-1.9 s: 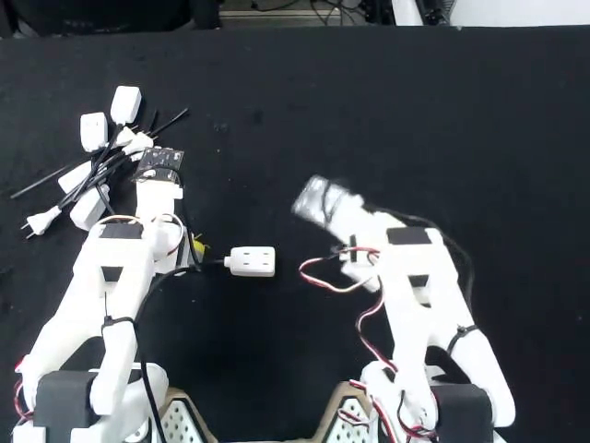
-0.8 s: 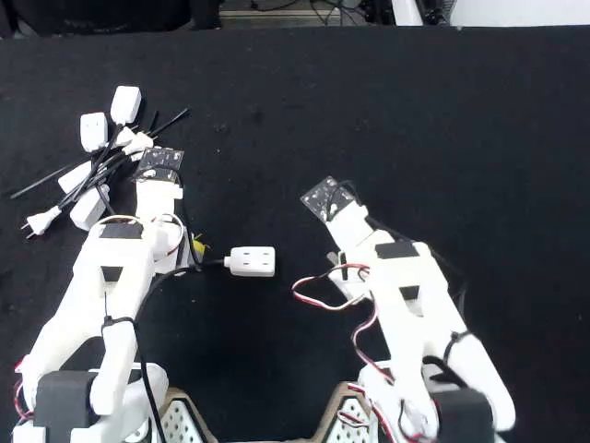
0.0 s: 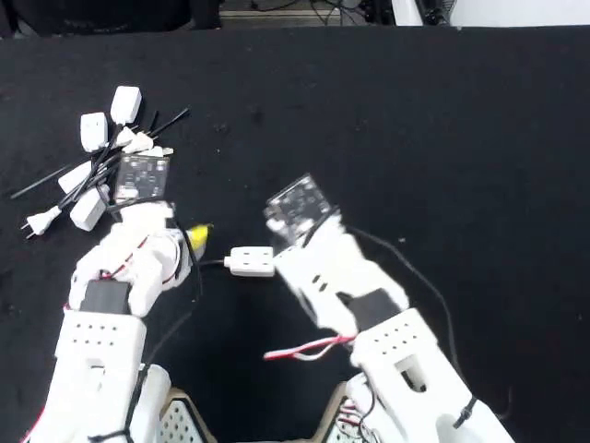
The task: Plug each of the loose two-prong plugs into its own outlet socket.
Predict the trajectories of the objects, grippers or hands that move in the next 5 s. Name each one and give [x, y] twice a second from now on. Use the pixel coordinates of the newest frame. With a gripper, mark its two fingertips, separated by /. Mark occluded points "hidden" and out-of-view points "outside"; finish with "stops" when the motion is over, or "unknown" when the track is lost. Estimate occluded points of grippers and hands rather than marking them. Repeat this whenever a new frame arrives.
white two-prong plug with black cord: hidden [242, 269] [245, 267] [249, 265] [252, 264] [255, 264] [258, 265] [269, 257] [280, 250] [290, 243] hidden
left gripper: [157, 220]/[210, 225] [188, 222]/[239, 232] [189, 220]/[240, 230] [191, 218]/[241, 228] [193, 217]/[242, 227] [198, 218]/[247, 229] [203, 220]/[252, 231] [186, 221]/[236, 229] [169, 221]/[220, 228] [152, 222]/[205, 226] [158, 228]/[209, 233]
right gripper: [277, 242]/[285, 234] [238, 273]/[246, 264] [241, 272]/[250, 262] [245, 270]/[253, 261] [248, 269]/[257, 259] [251, 269]/[259, 259] [254, 269]/[262, 259] [264, 262]/[273, 253] [274, 255]/[284, 248] [285, 248]/[295, 242] [279, 242]/[288, 236]

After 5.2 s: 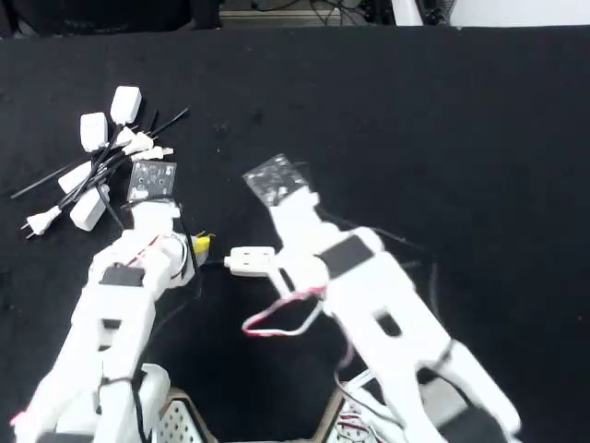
white outlet socket with black cord: [251, 261] [251, 261] [263, 252] [267, 249] [267, 250] [265, 250] [260, 249] [255, 249] stops
white two-prong plug with black cord: hidden hidden hidden hidden hidden [289, 236] [282, 236] [275, 236] [265, 237] [263, 239] [260, 239]
left gripper: [160, 230]/[211, 236] [173, 236]/[221, 246] [196, 259]/[243, 271] [202, 268]/[247, 279] [198, 267]/[239, 276] [194, 266]/[233, 274] [192, 265]/[231, 273] [189, 264]/[229, 272] [177, 254]/[223, 261] [151, 232]/[204, 238] [91, 220]/[139, 212]
right gripper: [277, 240]/[286, 234] [264, 255]/[273, 248] [290, 242]/[299, 236] [297, 237]/[306, 231] [290, 237]/[300, 231] [284, 237]/[293, 231] [277, 237]/[286, 231] [270, 237]/[280, 231] [261, 239]/[270, 233] [258, 241]/[267, 234] [257, 243]/[263, 234]

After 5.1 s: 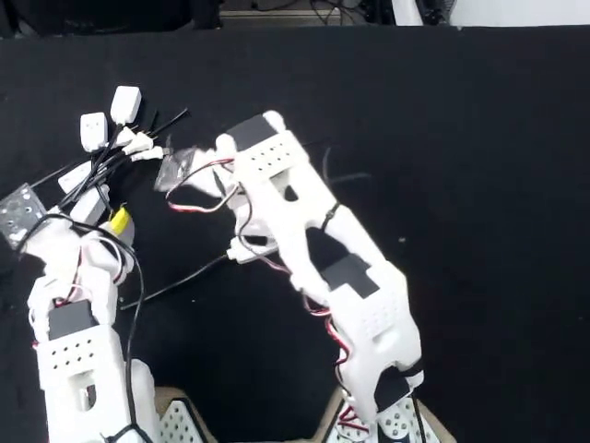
white outlet socket with black cord: [253, 246] [253, 246] [322, 223] [437, 186] [489, 181] [496, 181] [500, 183] hidden [500, 183] stops
white two-prong plug with black cord: [259, 239] hidden hidden hidden hidden hidden hidden hidden [504, 181] stops
left gripper: [77, 218]/[124, 207] [58, 224]/[103, 210] [64, 222]/[109, 209] [77, 218]/[124, 206] [95, 212]/[143, 207] [95, 212]/[144, 207] [95, 212]/[144, 207] [95, 212]/[144, 207] [92, 211]/[139, 207] [86, 208]/[129, 209] [79, 205]/[118, 211]
right gripper: [256, 244]/[263, 234] [255, 246]/[260, 236] [324, 224]/[331, 217] [438, 185]/[449, 184] [491, 178]/[502, 181] [497, 178]/[508, 182] [493, 144]/[516, 150] [448, 114]/[475, 117] [378, 149]/[404, 145] [357, 185]/[381, 179] [335, 220]/[358, 212]

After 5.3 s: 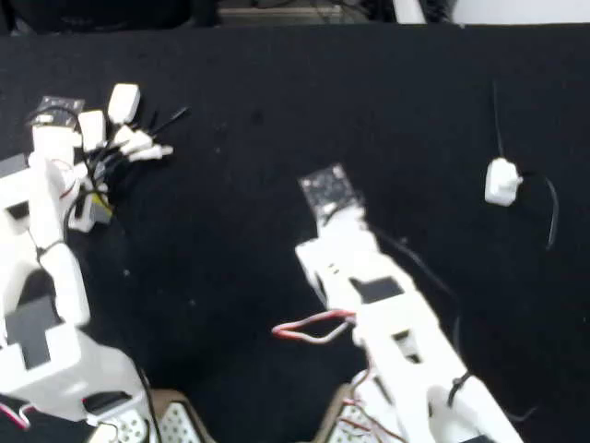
white outlet socket with black cord: [89, 208] [86, 205] [95, 212] [100, 228] [187, 255] [202, 291] [209, 292] [226, 289] [232, 285] [259, 272] [276, 264]
white two-prong plug with black cord: [151, 153] [148, 149] [150, 152] [160, 186] [235, 207] [240, 221] [240, 221] hidden [240, 221] hidden hidden
white two-prong plug with black cord: [139, 143] [133, 136] [136, 140] [150, 163] hidden hidden hidden hidden hidden hidden [186, 173]
left gripper: [76, 203]/[112, 212] [76, 195]/[108, 205] [86, 197]/[104, 211] [92, 214]/[100, 229] [181, 242]/[192, 253] [196, 253]/[207, 259] [189, 272]/[203, 288] [229, 264]/[245, 275] [195, 260]/[208, 271] [246, 268]/[262, 279] [252, 246]/[274, 254]
right gripper: [323, 242]/[344, 233] [323, 242]/[344, 233] [323, 244]/[344, 235] [323, 245]/[344, 235] [323, 245]/[344, 235] [360, 234]/[382, 233] [361, 234]/[383, 233] [388, 231]/[410, 233] [391, 230]/[413, 232] [406, 225]/[427, 230] [415, 221]/[436, 228]

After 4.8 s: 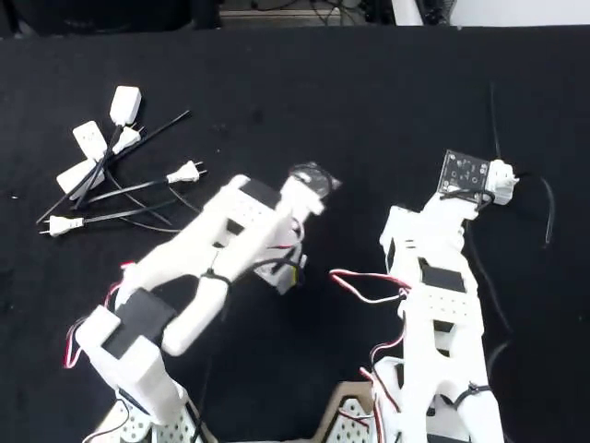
white two-prong plug with black cord: hidden [240, 221] [240, 221] [240, 221] [240, 221] [240, 221] hidden hidden hidden hidden [339, 232]
left gripper: [277, 273]/[294, 284] [214, 205]/[243, 209] [181, 228]/[224, 234] [169, 227]/[200, 230] [157, 225]/[177, 226] [152, 224]/[162, 223] [176, 225]/[186, 226] [200, 226]/[210, 230] [216, 226]/[228, 231] [223, 225]/[240, 229] [205, 230]/[232, 233]
right gripper: [415, 221]/[436, 228] [415, 221]/[436, 228] [415, 221]/[436, 228] [415, 221]/[436, 228] [415, 221]/[436, 228] [416, 221]/[437, 228] [419, 221]/[440, 229] [423, 221]/[444, 229] [427, 221]/[448, 230] [432, 221]/[453, 232] [435, 221]/[455, 233]

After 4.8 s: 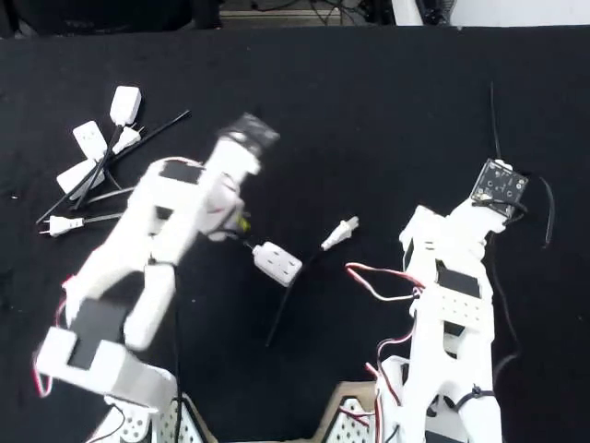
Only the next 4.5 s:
white two-prong plug with black cord: [339, 233] [338, 232] [337, 232] [337, 232] hidden hidden hidden hidden [347, 196] [346, 240]
left gripper: [227, 224]/[246, 228] [173, 238]/[211, 240] [155, 261]/[191, 266] [151, 250]/[189, 256] [144, 236]/[188, 239] stops
right gripper: [435, 221]/[455, 233] [435, 221]/[455, 233] [426, 223]/[448, 232] [380, 226]/[409, 228] [339, 232]/[373, 233] [334, 235]/[354, 236] [349, 224]/[360, 221] [355, 195]/[363, 189] [351, 202]/[358, 193] [343, 240]/[352, 232]

